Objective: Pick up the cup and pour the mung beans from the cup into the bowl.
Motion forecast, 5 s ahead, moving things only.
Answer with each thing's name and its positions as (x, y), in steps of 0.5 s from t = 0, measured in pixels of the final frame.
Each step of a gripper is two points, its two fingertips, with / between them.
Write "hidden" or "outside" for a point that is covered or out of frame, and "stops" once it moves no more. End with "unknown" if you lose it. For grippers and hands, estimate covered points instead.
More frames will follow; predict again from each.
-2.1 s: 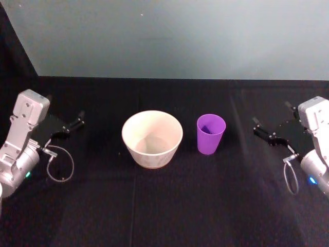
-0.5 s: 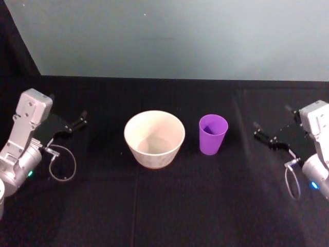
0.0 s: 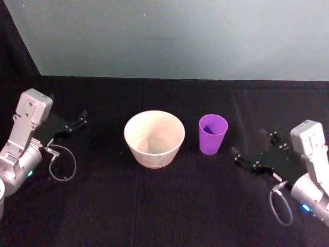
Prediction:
purple plastic cup: (211, 134) (211, 134) (210, 133) (208, 132) (213, 120) (218, 108) stops
robot's right gripper: (232, 149)/(258, 131) (206, 146)/(232, 129) (193, 134)/(219, 119) (190, 132)/(215, 119) (196, 123)/(216, 113) (203, 102)/(224, 92) stops

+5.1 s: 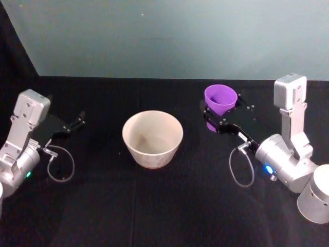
purple plastic cup: (219, 107) (219, 107) (220, 107) (221, 107) (221, 107) (216, 106) (202, 105) (190, 105) (180, 106) (176, 109) (175, 111)
green mung beans: hidden hidden hidden hidden hidden hidden (205, 106) hidden hidden (167, 120) (163, 122)
robot's right gripper: (203, 103)/(224, 92) (203, 103)/(224, 92) (203, 103)/(224, 92) (203, 103)/(224, 92) (203, 103)/(224, 92) (201, 103)/(222, 92) (184, 107)/(203, 86) (175, 113)/(185, 88) (167, 116)/(170, 91) (164, 120)/(162, 97) (165, 122)/(160, 100)

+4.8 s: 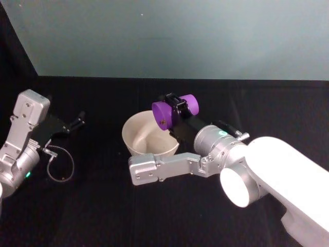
green mung beans: (164, 121) (160, 126) (156, 133) (155, 136) (154, 139) (154, 141) (154, 142) stops
robot's right gripper: (165, 122)/(161, 99) (165, 122)/(159, 100) (164, 121)/(159, 100) (164, 121)/(158, 100) (164, 121)/(158, 100) (164, 122)/(157, 101) (164, 122)/(158, 101) (165, 122)/(158, 101) (165, 122)/(157, 102) (163, 120)/(153, 102) (164, 119)/(151, 103)

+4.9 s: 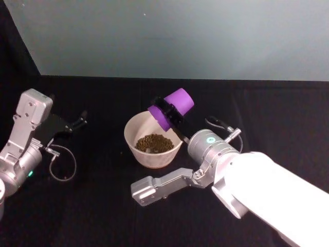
purple plastic cup: (171, 109) (166, 110) (162, 114) (166, 104) (185, 76) (206, 61) (209, 84) (209, 93) (212, 91) (217, 91) (215, 112)
robot's right gripper: (164, 120)/(152, 103) (163, 119)/(147, 108) (163, 122)/(144, 114) (161, 115)/(145, 102) (173, 81)/(177, 57) (191, 63)/(213, 43) (197, 81)/(219, 68) (194, 94)/(215, 81) (197, 90)/(218, 78) (203, 84)/(223, 73) (199, 110)/(217, 100)

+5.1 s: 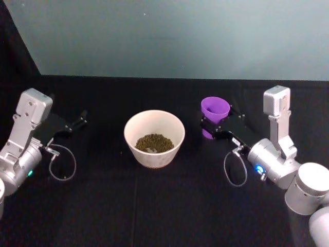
purple plastic cup: (214, 117) (213, 119) (212, 121) (211, 124) stops
robot's right gripper: (198, 112)/(216, 103) (197, 116)/(215, 107) (195, 117)/(213, 108) (193, 119)/(215, 108) (194, 109)/(219, 97) (201, 96)/(228, 84) (233, 86)/(263, 74) (241, 102)/(271, 90) (240, 106)/(269, 94) stops

